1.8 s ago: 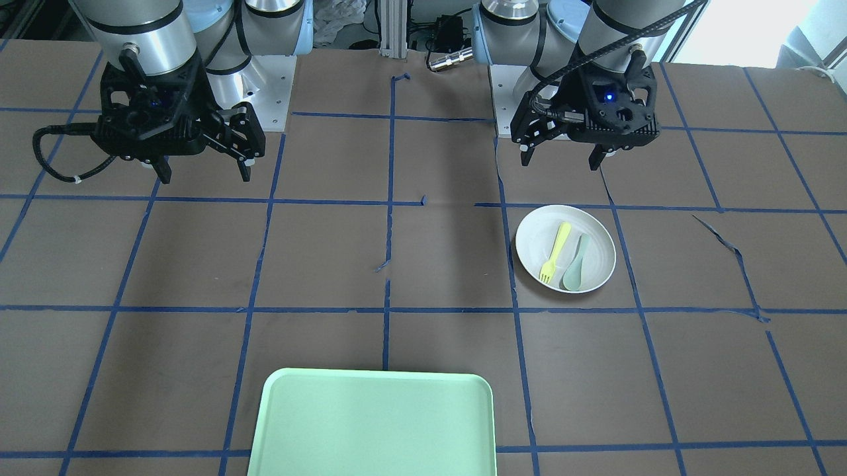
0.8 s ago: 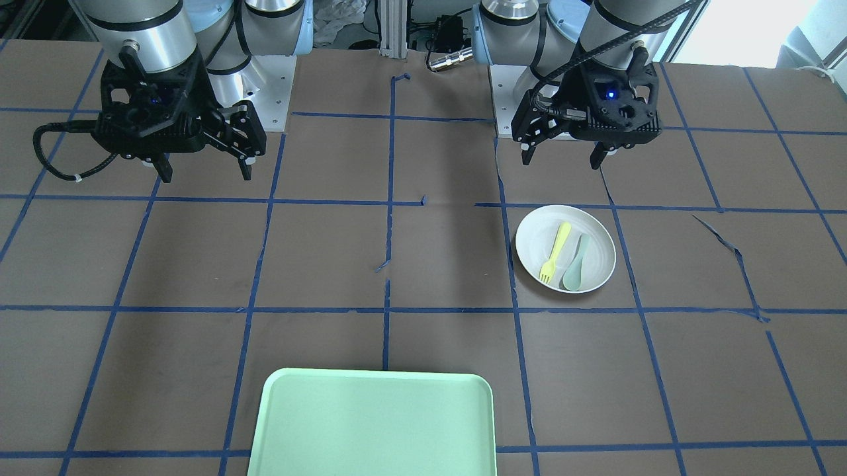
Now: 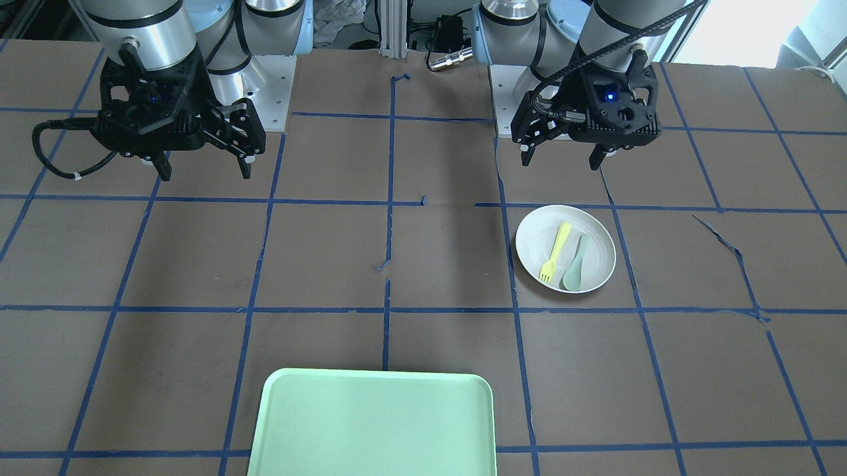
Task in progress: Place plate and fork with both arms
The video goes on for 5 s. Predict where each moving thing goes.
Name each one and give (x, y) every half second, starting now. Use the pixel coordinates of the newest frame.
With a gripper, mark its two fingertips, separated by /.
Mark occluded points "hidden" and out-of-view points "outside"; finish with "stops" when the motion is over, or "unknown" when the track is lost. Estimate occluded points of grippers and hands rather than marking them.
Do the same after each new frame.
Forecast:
white round plate: (565, 249) (565, 249) (565, 249) (565, 249) (565, 249) (565, 249) (565, 249) (566, 251) (554, 278) (534, 318) (515, 358)
yellow plastic fork: (555, 253) (555, 253) (555, 253) (555, 253) (555, 253) (555, 253) (555, 253) (555, 256) (544, 283) (524, 325) (504, 366)
pale green spoon: (576, 263) (576, 263) (576, 263) (576, 263) (576, 263) (576, 263) (576, 263) (577, 266) (567, 292) (550, 332) (533, 372)
robot's left gripper: (588, 166)/(526, 162) (588, 166)/(526, 163) (588, 168)/(526, 164) (608, 190)/(550, 189) (636, 238)/(588, 234) (631, 250)/(595, 247) (617, 253)/(598, 251) (610, 255)/(605, 255) (612, 260)/(610, 260) (610, 272)/(609, 272) (580, 319)/(578, 319)

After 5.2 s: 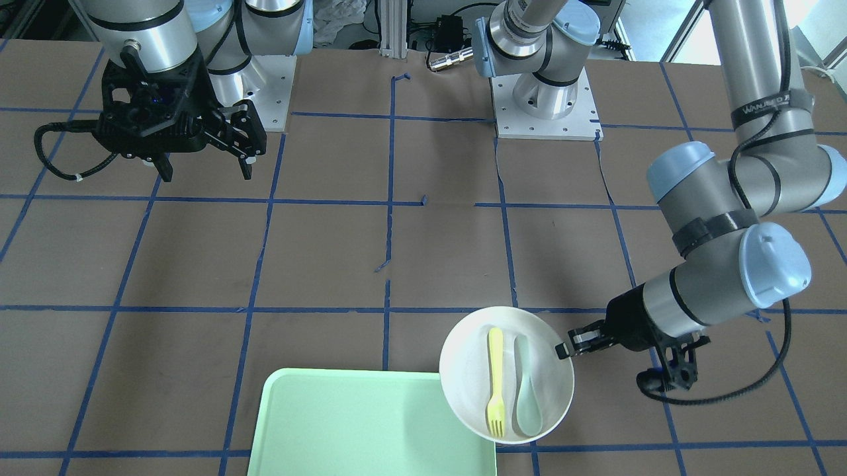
white round plate: (507, 374) (438, 435) (399, 452) (385, 452) stops
yellow plastic fork: (496, 382) (429, 443) (390, 460) (378, 460) stops
pale green spoon: (527, 387) (459, 448) (419, 466) (405, 465) stops
robot's left gripper: (561, 351)/(559, 351) (497, 421)/(495, 421) (453, 444)/(451, 445) (440, 441)/(438, 442) (446, 433)/(431, 436) (519, 399)/(471, 408) (588, 313)/(531, 318) (591, 221)/(530, 223) (581, 190)/(516, 189) stops
robot's right gripper: (246, 177)/(173, 178) (246, 177)/(173, 178) (246, 177)/(173, 178) (246, 177)/(173, 178) (246, 177)/(173, 178) (246, 177)/(173, 178) (246, 177)/(173, 178) (246, 177)/(173, 178) (247, 177)/(174, 179) (249, 190)/(177, 192) (310, 260)/(243, 268)

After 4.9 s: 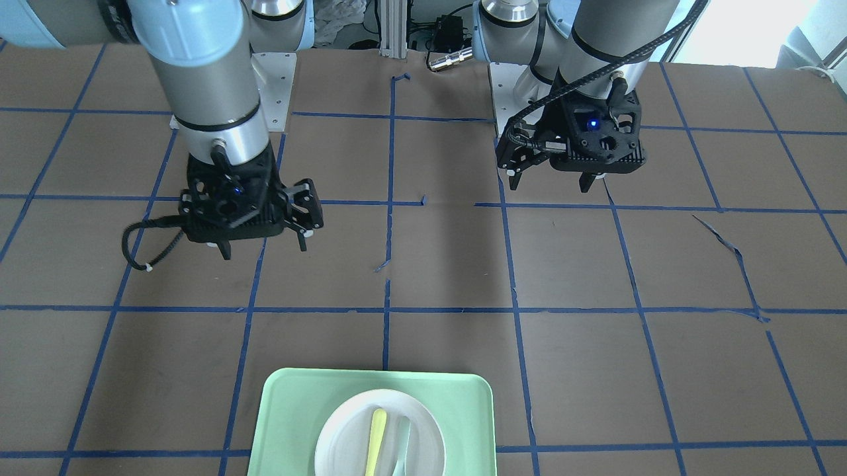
robot's right gripper: (297, 246)/(228, 253) (352, 362)/(289, 362) (380, 426)/(323, 424) (388, 441)/(336, 439) (387, 441)/(347, 439) (388, 437)/(350, 435) (387, 436)/(351, 434) (381, 437)/(354, 436) (376, 439)/(360, 438) (372, 436)/(356, 436) (335, 444)/(318, 445)

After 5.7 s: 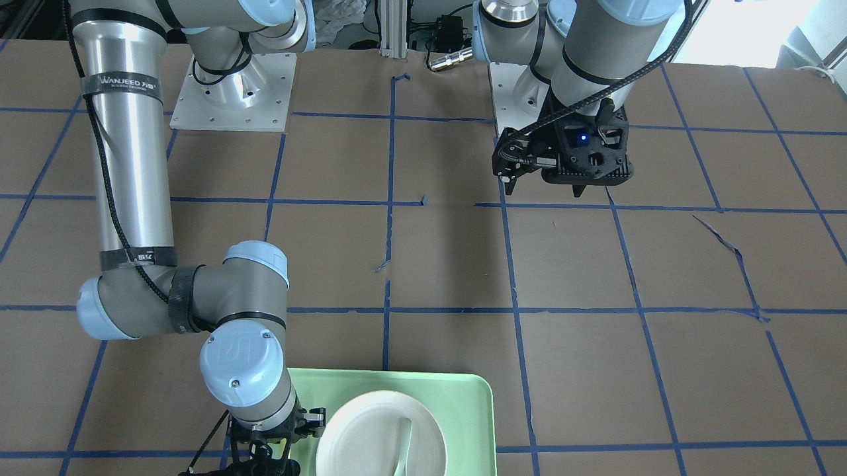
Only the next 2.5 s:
robot's left gripper: (572, 192)/(510, 191) (572, 191)/(510, 190) (571, 188)/(510, 187) (572, 187)/(510, 185) (576, 180)/(513, 178) (579, 170)/(515, 169)
robot's right gripper: (292, 436)/(275, 438) (302, 425)/(260, 428) (290, 355)/(227, 359) (246, 219)/(176, 217) (242, 173)/(171, 169) (245, 171)/(174, 168)

